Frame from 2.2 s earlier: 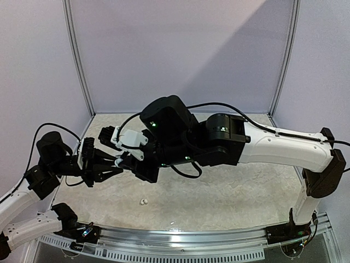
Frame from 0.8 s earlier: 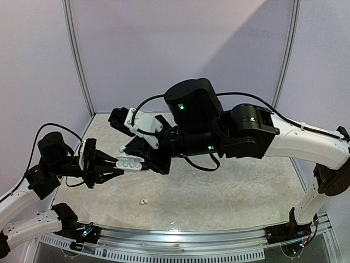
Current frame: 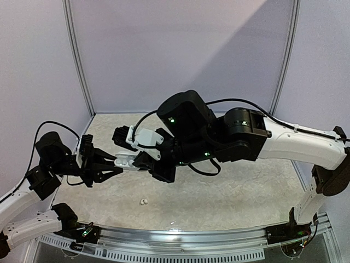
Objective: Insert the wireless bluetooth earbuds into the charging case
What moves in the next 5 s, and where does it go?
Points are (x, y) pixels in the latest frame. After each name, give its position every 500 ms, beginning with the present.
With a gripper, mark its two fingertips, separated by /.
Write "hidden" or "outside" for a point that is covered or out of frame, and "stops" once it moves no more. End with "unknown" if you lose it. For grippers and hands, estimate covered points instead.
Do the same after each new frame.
white charging case: (127, 161) (128, 162) (129, 163) (128, 158) (124, 143) (110, 135) (110, 147) (110, 154) stops
white earbud: (131, 163) (132, 163) (132, 164) (132, 159) (129, 143) (115, 134) (116, 148) (115, 155) stops
robot's left gripper: (124, 162)/(123, 170) (124, 163)/(123, 171) (124, 164)/(123, 171) (125, 162)/(125, 168) (118, 144)/(119, 147) (106, 140)/(109, 142) (107, 151)/(106, 157) (106, 158)/(105, 165) stops
robot's right gripper: (135, 164)/(135, 163) (135, 162)/(135, 162) (136, 167)/(136, 161) (135, 163)/(137, 155) (150, 136)/(159, 126) (143, 190)/(151, 183) (142, 194)/(148, 190) (144, 194)/(148, 191) (143, 199)/(146, 197) (143, 202)/(146, 201) (145, 203)/(146, 202)

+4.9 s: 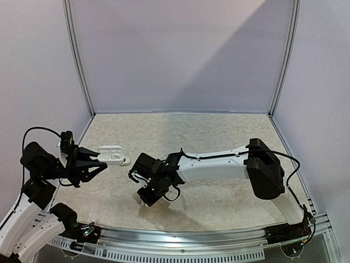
white charging case: (111, 155) (111, 156) (112, 155) (116, 154) (121, 158) (123, 162) stops
white earbud: (116, 157) (116, 157) (117, 156) (121, 155) (126, 161) hidden hidden hidden hidden hidden hidden
white earbud: (143, 203) (143, 203) (148, 204) (157, 147) (121, 135) (114, 155) (117, 163) (118, 163) hidden hidden hidden
robot's left gripper: (107, 157)/(106, 163) (108, 157)/(107, 164) (108, 157)/(107, 164) (112, 154)/(112, 160) (117, 159)/(116, 165) (119, 164)/(118, 171) stops
robot's right gripper: (145, 202)/(145, 202) (145, 203)/(145, 203) (146, 203)/(146, 203) (157, 157)/(157, 157) (123, 117)/(123, 116) (115, 157)/(115, 157) (118, 161)/(118, 160) (119, 161)/(119, 161) (120, 166)/(120, 160) (121, 168)/(122, 159) (113, 143)/(118, 129)

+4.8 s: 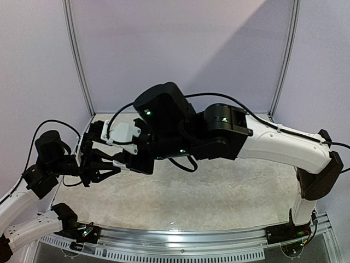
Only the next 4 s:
white charging case: (125, 163) (126, 163) (128, 161) (132, 146) (137, 136) (143, 149) stops
robot's left gripper: (121, 163)/(120, 169) (122, 163)/(121, 169) (123, 161)/(123, 168) (127, 147)/(129, 149) (132, 138)/(135, 136) (137, 151)/(142, 146) (123, 153)/(137, 143) (99, 129)/(116, 126) (77, 146)/(96, 149)
robot's right gripper: (114, 157)/(116, 145) (122, 124)/(131, 114) (121, 153)/(129, 142) (182, 141)/(193, 136) (221, 167)/(235, 167) (220, 170)/(238, 173) (223, 163)/(245, 169) (254, 140)/(272, 151) (277, 143)/(294, 154)

